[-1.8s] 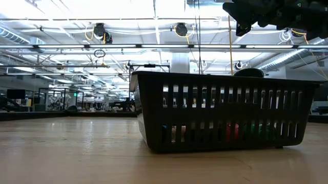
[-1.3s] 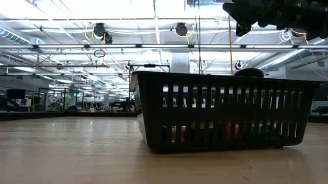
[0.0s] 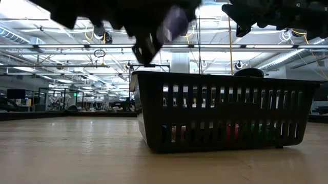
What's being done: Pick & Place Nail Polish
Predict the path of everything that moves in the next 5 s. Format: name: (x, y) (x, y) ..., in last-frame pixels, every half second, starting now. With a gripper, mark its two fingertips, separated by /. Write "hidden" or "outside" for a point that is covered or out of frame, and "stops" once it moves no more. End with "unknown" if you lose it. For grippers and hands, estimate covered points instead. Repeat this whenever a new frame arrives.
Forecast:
purple nail polish bottle: (173, 23) (177, 58) (180, 93) (182, 107) stops
robot's left gripper: (189, 5)/outside (185, 77)/(184, 67) (175, 69)/(173, 48) (157, 45)/(162, 45) (161, 90)/(164, 90) (162, 104)/(162, 106) (161, 112)/(159, 114) (155, 107)/(158, 108) (164, 40)/(161, 30) (138, 14)/(136, 4) (130, 16)/(128, 6)
robot's right gripper: outside/(221, 6) outside/(221, 7) (227, 0)/(221, 8) (223, 6)/(219, 12) (216, 34)/(215, 38) (214, 48)/(213, 52) (213, 45)/(212, 50) (211, 52)/(212, 56) (190, 74)/(194, 76) (170, 99)/(175, 100) (171, 116)/(176, 116)

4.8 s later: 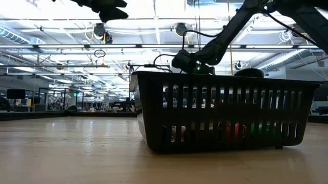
robot's left gripper: (130, 16)/(128, 6) (130, 15)/(129, 5) (130, 14)/(129, 4) (131, 14)/(129, 4) (131, 14)/(129, 3) (130, 15)/(129, 3) (130, 17)/(129, 5) (130, 41)/(135, 34) (152, 97)/(160, 95) (152, 107)/(159, 108) (149, 115)/(156, 116)
robot's right gripper: (169, 113)/(174, 114) (173, 117)/(178, 118) (173, 119)/(176, 119) (169, 115)/(174, 115) (169, 115)/(172, 115) (174, 117)/(175, 117) (178, 122)/(178, 122) (173, 113)/(173, 113) (177, 107)/(177, 107) (194, 88)/(194, 88) (203, 70)/(203, 70)

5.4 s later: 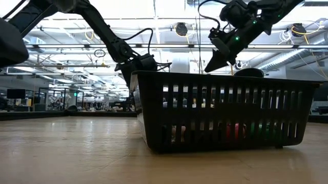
robot's left gripper: (147, 116)/(152, 119) (150, 115)/(153, 118) (161, 97)/(170, 98) (157, 108)/(166, 108) (157, 114)/(165, 111) (157, 118)/(162, 114) (152, 109)/(151, 107) (161, 110)/(162, 111) (160, 115)/(160, 117) (158, 116)/(158, 116) (156, 116)/(156, 117)
robot's right gripper: (207, 72)/(207, 72) (206, 71)/(206, 71) (204, 68)/(204, 68) (204, 68)/(204, 68) (204, 68)/(204, 68) (204, 68)/(204, 68) (203, 67)/(203, 67) (202, 67)/(202, 67) (202, 67)/(202, 67) (202, 66)/(202, 66) (200, 64)/(200, 64)

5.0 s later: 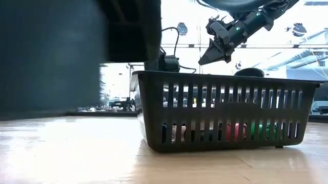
robot's left gripper: (156, 116)/(156, 117) (153, 117)/(153, 117) (152, 117)/(153, 118) (153, 118)/(153, 118) (151, 117)/(150, 118) (143, 115)/(141, 117) (166, 104)/(166, 104) (155, 113)/(155, 113) (153, 116)/(153, 116) (160, 51)/(160, 51) (150, 11)/(150, 11)
robot's right gripper: (200, 64)/(200, 64) (200, 64)/(200, 64) (200, 64)/(200, 64) (200, 64)/(200, 64) (200, 64)/(200, 64) (200, 64)/(200, 64) (200, 64)/(200, 64) (199, 63)/(199, 63) (199, 65)/(200, 65) (177, 89)/(178, 89) (160, 111)/(167, 113)

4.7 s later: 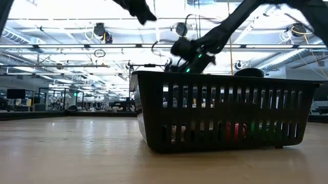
lavender-gray nail polish bottle with black cap: hidden hidden hidden hidden hidden (163, 71) (185, 35) (184, 71) (180, 99) stops
robot's left gripper: (157, 23)/(157, 23) (149, 13)/(149, 13) (149, 12)/(149, 12) (149, 12)/(149, 12) (149, 12)/(149, 12) (149, 12)/(149, 12) (150, 14)/(150, 14) (152, 14)/(152, 14) outside (88, 15)/(88, 15) (75, 38)/(75, 37)
robot's right gripper: (167, 102)/(168, 102) (157, 110)/(164, 112) (164, 118)/(170, 118) (173, 121)/(174, 121) (169, 117)/(170, 117) (170, 82)/(170, 83) (208, 38)/(205, 43) (225, 42)/(215, 77) outside outside/(276, 20) (287, 9)/(265, 27)

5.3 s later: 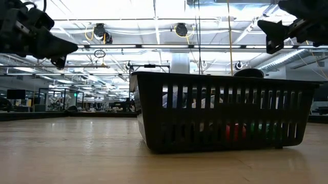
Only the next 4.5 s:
robot's left gripper: (78, 46)/(78, 46) (86, 56)/(86, 56) stops
robot's right gripper: (278, 22)/(260, 37) (280, 46)/(261, 57) stops

